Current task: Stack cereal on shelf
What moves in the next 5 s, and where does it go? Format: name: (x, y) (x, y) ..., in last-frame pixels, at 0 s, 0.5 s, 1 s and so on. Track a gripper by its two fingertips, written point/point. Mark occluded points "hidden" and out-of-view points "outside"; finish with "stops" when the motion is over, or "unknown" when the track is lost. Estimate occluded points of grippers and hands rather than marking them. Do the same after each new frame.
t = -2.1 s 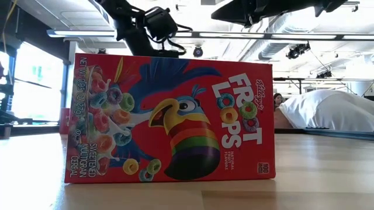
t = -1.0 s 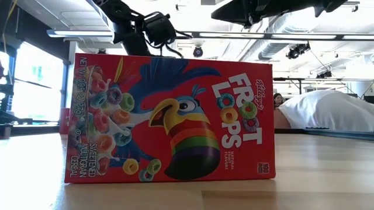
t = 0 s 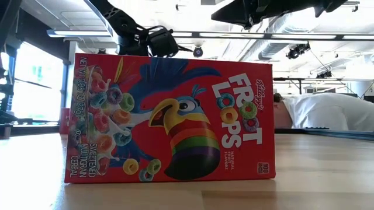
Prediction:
red Froot Loops box: (171, 119) (171, 119) (171, 119) (171, 119) (171, 119) (171, 119) (171, 119) (171, 119) (171, 119) (138, 120) (124, 120)
robot's left gripper: (159, 111)/(159, 111) (150, 108)/(150, 108) (154, 104)/(154, 104) (170, 71)/(170, 71) (149, 47)/(149, 47) (138, 64)/(138, 64) (136, 63)/(136, 63) (131, 58)/(131, 58) (135, 54)/(134, 53) (159, 74)/(149, 64) (133, 73)/(104, 51)
robot's right gripper: (211, 16)/(211, 16) (211, 16)/(211, 16) (211, 16)/(211, 16) (212, 21)/(212, 21) (199, 19)/(199, 20) (176, 17)/(169, 42) (188, 49)/(182, 69) (274, 49)/(243, 57) outside/(327, 127) (275, 199)/(257, 175) (238, 190)/(228, 174)

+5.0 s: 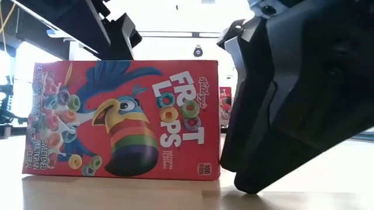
red Froot Loops box: (124, 120) (120, 119) (127, 114) (120, 130) (114, 143) (112, 142) (102, 140) (103, 138) (127, 138) (136, 128) (153, 104)
robot's left gripper: (133, 73)/(104, 51) (134, 93)/(98, 73) (124, 99)/(83, 85) (106, 100)/(66, 96) (71, 105)/(52, 106) (57, 112)/(48, 112) (94, 66)/(89, 64) (134, 114)/(132, 113) (141, 128)/(140, 127) (152, 121)/(151, 120) (163, 75)/(163, 73)
robot's right gripper: (238, 190)/(228, 174) (232, 191)/(223, 175) (230, 191)/(220, 174) (218, 155)/(212, 143) (203, 102)/(202, 98) (225, 83)/(223, 81) (188, 149)/(188, 148) (160, 151)/(160, 151) (194, 151)/(194, 151) (186, 135)/(187, 134) (196, 108)/(196, 107)

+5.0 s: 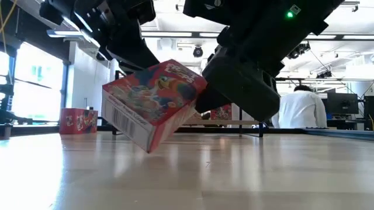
red Froot Loops box: (153, 104) (181, 95) (176, 97) (166, 100) (163, 100) (164, 100) (164, 100) (164, 100) (167, 82) (170, 65) (176, 54)
robot's left gripper: (163, 75)/(163, 73) (150, 72)/(149, 71) (139, 50)/(137, 49) (133, 48)/(131, 47) (133, 47)/(130, 46) (119, 28)/(116, 26) (80, 44)/(76, 42) (78, 30)/(74, 27) (80, 31)/(76, 28) (99, 48)/(95, 45) (118, 57)/(116, 54)
robot's right gripper: (196, 108)/(196, 107) (197, 85)/(198, 85) (202, 73)/(202, 72) (204, 80)/(204, 79) (199, 75)/(202, 69) (202, 33)/(205, 28) (186, 26)/(189, 37) (159, 35)/(171, 56) (162, 62)/(174, 75) (163, 61)/(169, 70) (186, 26)/(185, 34)

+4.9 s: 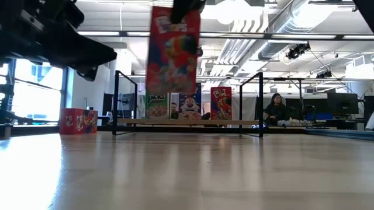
red Froot Loops box: (173, 51) (190, 68) (208, 85) (221, 99) stops
green Apple Jacks box: hidden hidden hidden hidden hidden hidden hidden hidden hidden (368, 115) (298, 127)
robot's left gripper: (115, 55)/(112, 52) (133, 51)/(131, 48) (140, 53)/(138, 51) (139, 54)/(137, 52) (139, 54)/(137, 52) (139, 54)/(137, 52) (139, 57)/(137, 54) (141, 57)/(139, 55) (141, 57)/(139, 55) (154, 50)/(152, 48) (153, 52)/(151, 49)
robot's right gripper: (174, 25)/(176, 34) (212, 43)/(210, 46) (217, 69)/(217, 71) (217, 88)/(217, 89) (219, 90)/(219, 90) (218, 70)/(218, 71) (219, 73)/(219, 73) (301, 45)/(301, 47) outside outside (324, 106)/(334, 117)

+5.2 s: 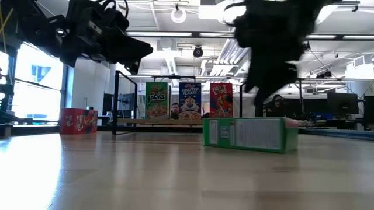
green Apple Jacks box: (251, 135) (246, 134) (246, 134) (238, 129) (229, 122) (223, 113) (216, 105) (205, 106) (200, 108) stops
robot's left gripper: (152, 49)/(150, 47) (153, 53)/(151, 51) (184, 86)/(184, 85) (198, 120)/(198, 120) (197, 126)/(197, 126) (195, 129)/(195, 129) (193, 132)/(192, 132) (195, 130)/(195, 130) (186, 141)/(186, 141) (176, 128)/(176, 128) (185, 111)/(185, 111)
robot's right gripper: (246, 93)/(256, 106) (305, 101)/(302, 108) (323, 118)/(320, 118) (284, 139)/(283, 139) (265, 124)/(265, 124) (251, 93)/(251, 93) (226, 86)/(226, 86) (202, 72)/(202, 72) (203, 76)/(203, 76) (229, 71)/(229, 71) (205, 97)/(205, 97)

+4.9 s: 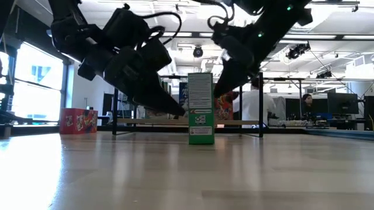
green Apple Jacks box: (201, 109) (192, 109) (192, 109) (192, 109) (189, 109) (186, 109) (183, 109) (184, 109) (183, 109) (175, 100) (161, 79)
robot's left gripper: (183, 113)/(183, 113) (197, 93)/(197, 93) (177, 48)/(177, 48) (169, 50)/(169, 50) (168, 48)/(167, 46) (167, 47)/(161, 40) (180, 62)/(172, 54) (190, 84)/(182, 81) (188, 87)/(178, 85) (178, 80)/(171, 79) (160, 64)/(156, 62)
robot's right gripper: (213, 97)/(213, 97) (187, 90)/(187, 90) (226, 78)/(226, 78) (221, 90)/(221, 90) (203, 98)/(203, 98) (221, 99)/(221, 99) (203, 96)/(203, 96) stops

